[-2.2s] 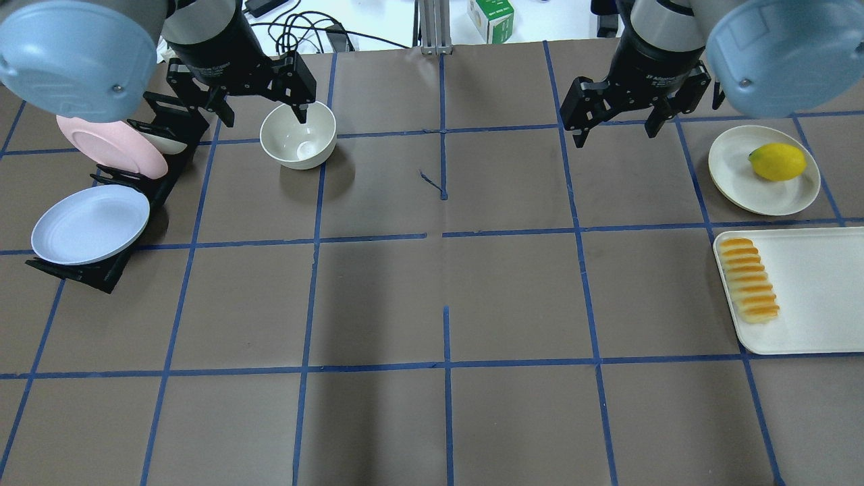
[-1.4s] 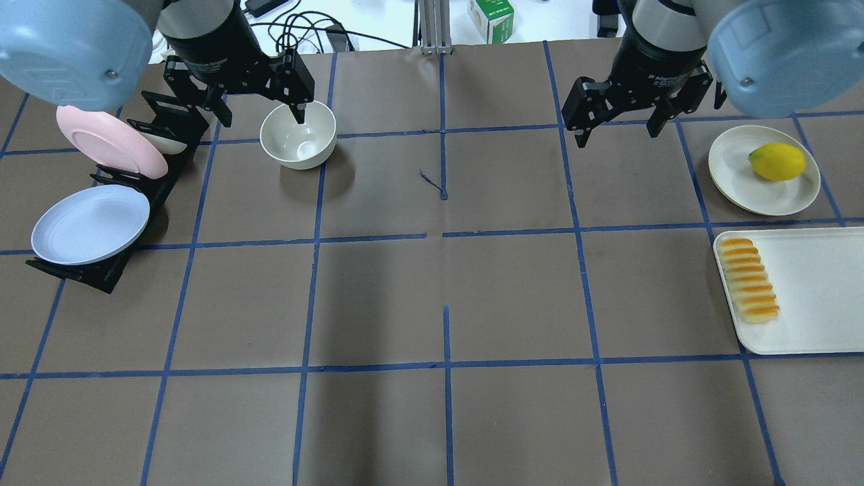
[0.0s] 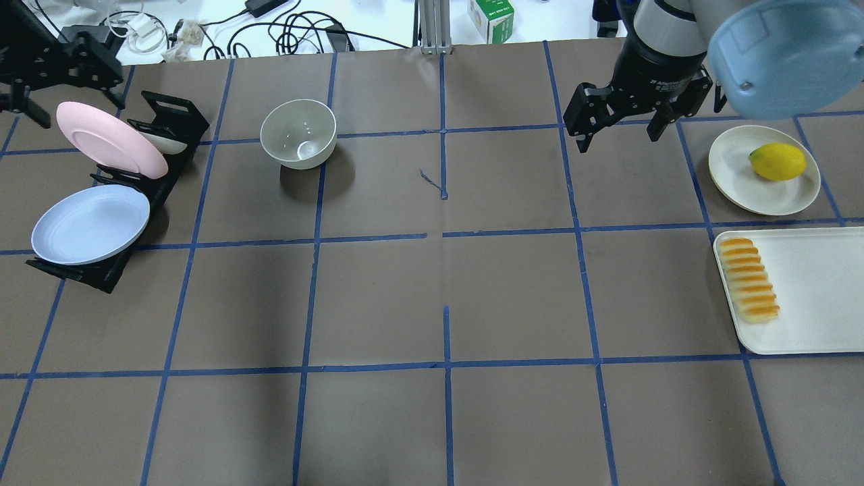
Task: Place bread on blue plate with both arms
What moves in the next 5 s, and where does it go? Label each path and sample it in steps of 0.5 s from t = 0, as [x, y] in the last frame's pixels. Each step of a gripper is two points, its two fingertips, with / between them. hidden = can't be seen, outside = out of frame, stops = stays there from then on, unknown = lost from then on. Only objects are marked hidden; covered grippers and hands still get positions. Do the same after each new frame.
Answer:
blue plate: [90, 224] [90, 224] [90, 224] [90, 224] [90, 224] [90, 224] [84, 224] [80, 224] [92, 219] [151, 201] [270, 178]
robot's left gripper: [49, 124]/[117, 106] outside/[35, 153] outside/[31, 195] outside/[36, 220] [7, 258]/[47, 234] [25, 254]/[40, 245] [31, 246]/[31, 246] [27, 243]/[27, 243] [28, 239]/[28, 239] [89, 224]/[89, 224] [209, 186]/[209, 186]
robot's right gripper: [583, 146]/[649, 137] [629, 153]/[693, 142] [693, 172]/[755, 160] [716, 193]/[774, 181] [723, 206]/[779, 192] [723, 230]/[779, 219] [714, 246]/[768, 237] [722, 250]/[775, 241] [724, 255]/[775, 247] [728, 255]/[780, 245] [734, 260]/[785, 252]

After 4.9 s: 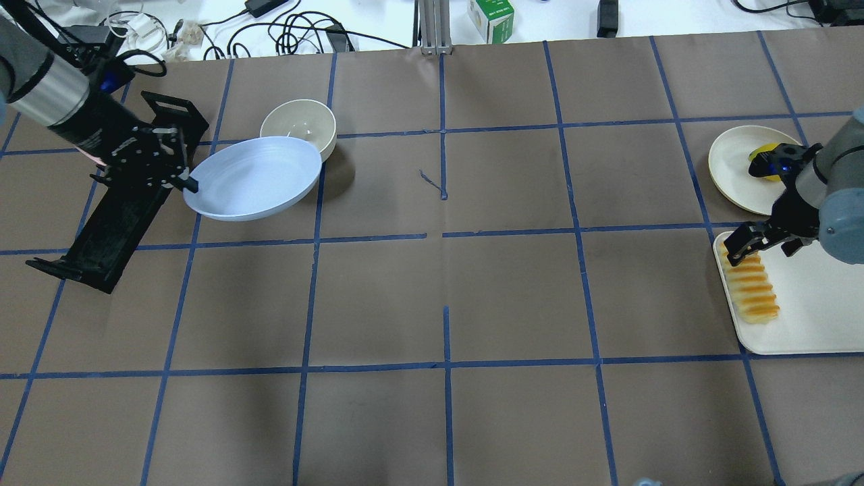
blue plate: [252, 178] [374, 178] [433, 199] [441, 215] [442, 221] stops
striped bread loaf: [749, 279] [749, 279] [749, 279] [749, 279] [750, 279] [751, 272] [719, 220] [579, 210] [482, 214] [444, 220] [438, 222]
robot's left gripper: [192, 191]/[192, 191] [324, 183]/[324, 183] [379, 202]/[379, 202] [391, 219]/[391, 219] [389, 216]/[392, 215] [355, 186]/[393, 178] [308, 158]/[361, 151] [249, 161]/[314, 159] [236, 169]/[305, 169] stops
robot's right gripper: [733, 259]/[784, 251] [736, 265]/[786, 257] [739, 267]/[789, 259] [734, 272]/[783, 266] [729, 276]/[776, 271] [745, 270]/[761, 268] [717, 217]/[726, 216] [571, 200]/[577, 199] [467, 194]/[473, 194] [442, 204]/[447, 205] [435, 210]/[459, 212]

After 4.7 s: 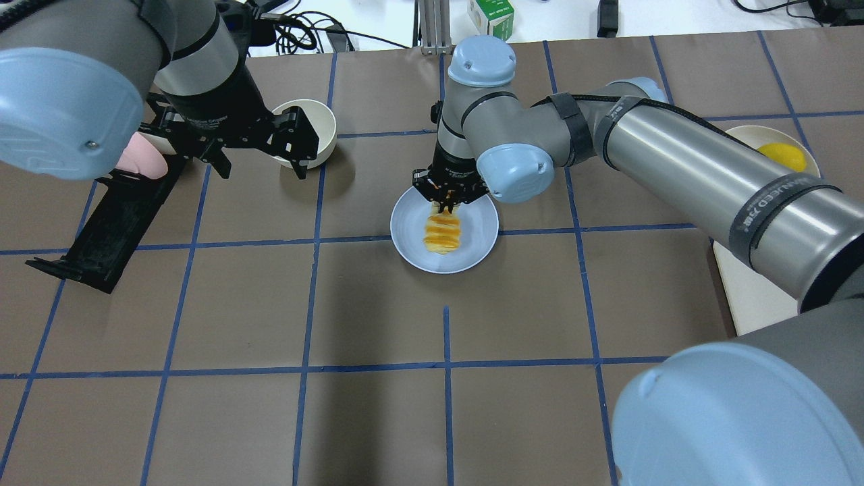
robot's right gripper: [442, 209]/[449, 210] [430, 207]/[467, 209] [468, 171]/[520, 171] [545, 147]/[605, 143] [584, 136]/[649, 131] [587, 134]/[652, 130] [587, 131]/[653, 127] [586, 130]/[652, 126] [585, 132]/[651, 128] stops

